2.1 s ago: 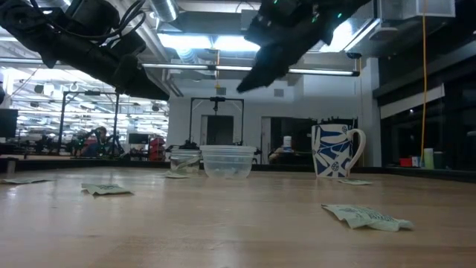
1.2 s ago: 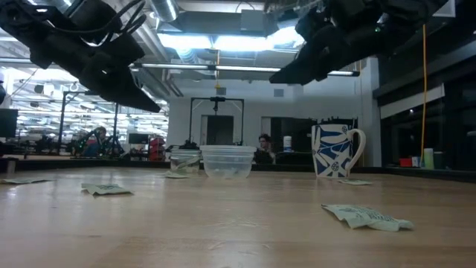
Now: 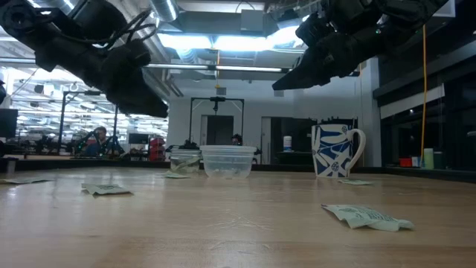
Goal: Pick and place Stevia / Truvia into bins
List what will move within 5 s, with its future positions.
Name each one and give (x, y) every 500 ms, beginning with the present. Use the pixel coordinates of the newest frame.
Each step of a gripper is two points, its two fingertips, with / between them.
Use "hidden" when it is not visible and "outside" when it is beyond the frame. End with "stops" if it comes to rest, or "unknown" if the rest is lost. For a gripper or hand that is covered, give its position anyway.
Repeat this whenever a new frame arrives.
green sweetener packet: (176, 175) (176, 175) (176, 175) (175, 174) (175, 174) (174, 174) (171, 175) (168, 176) (171, 176) (167, 173) (154, 160)
robot's left gripper: (167, 116)/(167, 110) (169, 149)/(173, 145) (169, 149)/(175, 147) (165, 167)/(171, 167) (164, 176)/(169, 176) (162, 172)/(166, 173) (168, 160)/(173, 159) (165, 171)/(169, 172) (164, 180)/(166, 180) (164, 180)/(164, 180) (156, 155)/(155, 155)

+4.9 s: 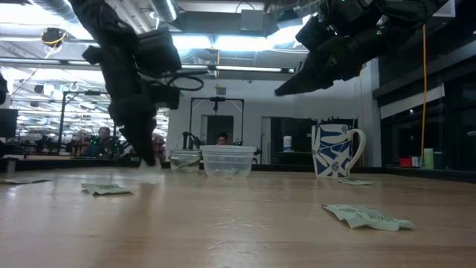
green sweetener packet: (150, 165) (171, 137) (185, 133) (190, 128) (187, 141) (187, 147) (187, 150) (184, 155) (184, 159) stops
robot's left gripper: (153, 162)/(153, 162) (174, 132)/(174, 132) (185, 128)/(185, 128) (190, 124)/(190, 124) (184, 141)/(184, 141) (184, 141)/(184, 141) (181, 153)/(181, 153) (181, 155)/(182, 156) (180, 154)/(183, 155) (182, 141)/(184, 142) (181, 122)/(181, 122)
robot's right gripper: (276, 93)/(276, 93) (278, 95)/(277, 96) (278, 96)/(278, 96) (278, 95)/(277, 95) (278, 96)/(278, 96) (278, 96)/(278, 96) (278, 96)/(278, 96) (278, 96)/(278, 96) (278, 96)/(278, 96) (279, 97)/(279, 98) (285, 105)/(284, 106)

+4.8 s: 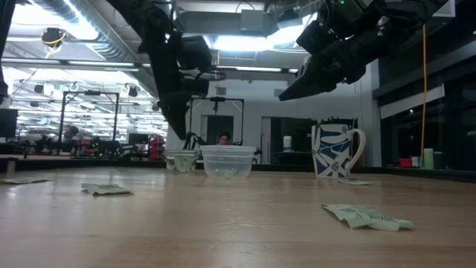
green sweetener packet: (356, 182) (356, 182) (356, 182) (356, 182) (356, 182) (356, 182) (356, 182) (348, 180) (345, 177) (349, 176) (342, 145)
robot's left gripper: (182, 138)/(183, 138) (175, 103)/(175, 103) (173, 101)/(173, 101) (168, 95)/(168, 95) stops
robot's right gripper: (280, 98)/(279, 98) (291, 113)/(290, 113) (300, 122)/(300, 123) (327, 138)/(327, 138) (336, 144)/(336, 144) (352, 162)/(356, 163) (350, 171)/(355, 173) (350, 192)/(356, 190) (350, 189)/(351, 189) (349, 185)/(349, 185) (341, 147)/(341, 147)

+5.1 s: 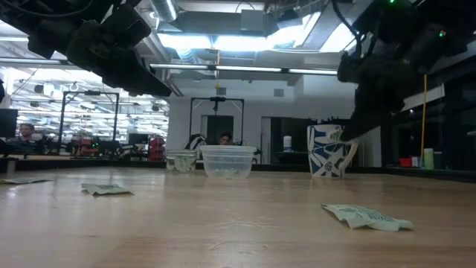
green sweetener packet: (341, 137) (307, 102) (264, 110) (228, 123) (225, 136) (222, 141) (220, 145) (223, 152) (225, 160) (227, 165) (228, 165)
robot's right gripper: (342, 140)/(342, 140) (310, 104)/(310, 104) (261, 118)/(261, 118) (232, 129)/(232, 129) (229, 139)/(229, 139) (225, 147)/(225, 147) (225, 147)/(226, 147) (226, 148)/(227, 148) (228, 149)/(230, 149) (231, 139)/(234, 140) (237, 101)/(237, 103)

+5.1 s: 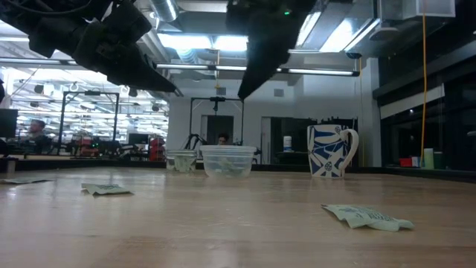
green sweetener packet: (367, 217) (367, 217) (367, 217) (367, 217) (367, 217) (367, 217) (367, 217) (367, 217) (370, 218) (367, 217) (338, 171)
robot's left gripper: (174, 88)/(174, 88) (166, 83)/(166, 83) (151, 87)/(150, 87) (153, 84)/(152, 84) (157, 83)/(157, 83) stops
robot's right gripper: (241, 98)/(241, 99) (253, 80)/(253, 80) (309, 78)/(309, 78) (377, 41)/(377, 41) (389, 35)/(386, 43) (382, 215)/(360, 196) (381, 216)/(363, 195) (364, 218)/(352, 198) (373, 258)/(363, 233) (370, 249)/(369, 247) (330, 164)/(330, 164)

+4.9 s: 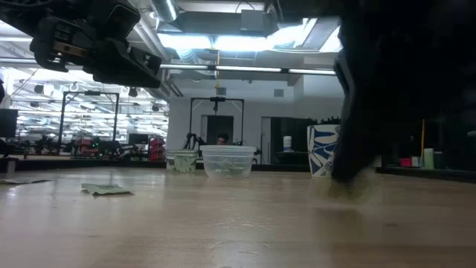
green sweetener packet: (344, 186) (314, 110) (302, 121) (279, 107) (262, 96) (248, 94) (234, 123) (226, 145) (228, 157) (229, 166) (229, 166)
robot's left gripper: (158, 83)/(157, 83) (159, 84)/(158, 84) (166, 91)/(166, 91) (172, 100)/(171, 100) (178, 89)/(178, 89) (180, 87)/(180, 87) (176, 99)/(176, 100) (176, 100)/(176, 100) (176, 99)/(176, 100) (176, 99)/(176, 100) (171, 106)/(171, 106)
robot's right gripper: (339, 185)/(339, 184) (313, 104)/(313, 104) (300, 116)/(300, 116) (278, 112)/(278, 112) (263, 87)/(263, 87) (251, 84)/(251, 84) (231, 115)/(231, 115) (227, 141)/(227, 141) (228, 147)/(227, 147) (229, 140)/(228, 140) (240, 101)/(239, 102)

